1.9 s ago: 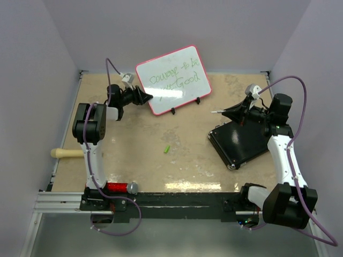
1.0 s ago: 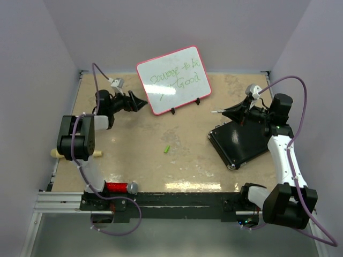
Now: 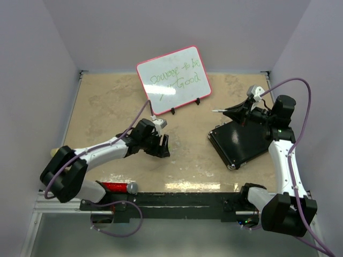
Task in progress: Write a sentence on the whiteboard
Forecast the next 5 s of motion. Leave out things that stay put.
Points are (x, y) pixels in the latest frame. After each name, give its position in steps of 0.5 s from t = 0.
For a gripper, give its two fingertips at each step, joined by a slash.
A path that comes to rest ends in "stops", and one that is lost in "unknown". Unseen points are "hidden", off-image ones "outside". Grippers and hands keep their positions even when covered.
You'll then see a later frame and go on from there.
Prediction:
green marker cap: hidden hidden hidden hidden (171, 140) (173, 144) (176, 145) stops
white marker pen: (223, 111) (223, 111) (223, 111) (223, 111) (212, 117) (197, 131) (191, 134) (190, 136) stops
robot's left gripper: (159, 151)/(169, 155) (164, 147)/(169, 150) (165, 148)/(168, 149) (167, 148)/(167, 148) (168, 142)/(168, 143) (171, 145)/(171, 145) (175, 145)/(175, 145) stops
robot's right gripper: (224, 111)/(225, 109) (224, 111)/(225, 109) (224, 111)/(225, 109) (224, 111)/(225, 109) (214, 117)/(215, 116) (195, 131)/(195, 130) (190, 134)/(191, 133) stops

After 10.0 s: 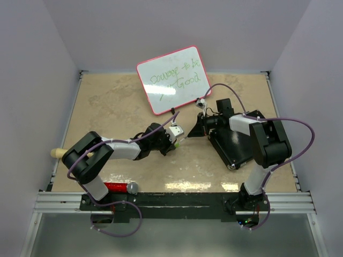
robot's right gripper: (188, 135)/(188, 135) (187, 136)/(187, 135) (187, 136)/(187, 136) (189, 136)/(189, 135) (189, 135)/(189, 134) (187, 136)/(187, 135) (187, 136)/(188, 135) (188, 135)/(189, 135) (187, 136)/(187, 136) (184, 140)/(185, 139) (182, 140)/(183, 139)

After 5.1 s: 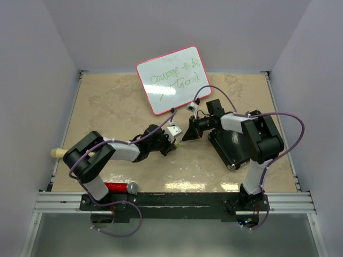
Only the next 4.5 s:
green marker cap: (176, 146) hidden hidden (168, 146) stops
white marker pen: (184, 139) (180, 139) stops
robot's left gripper: (176, 146)/(176, 146) (175, 142)/(175, 142) (160, 126)/(172, 138) (130, 119)/(148, 123) (120, 111)/(138, 116) (111, 117)/(130, 121) (113, 117)/(133, 122) (119, 122)/(137, 129) stops
robot's right gripper: (182, 140)/(182, 139) (181, 136)/(181, 135) (175, 140)/(176, 138) (193, 114)/(200, 101) (227, 99)/(248, 87) (242, 94)/(267, 89) (244, 95)/(270, 90) (237, 102)/(261, 96) stops

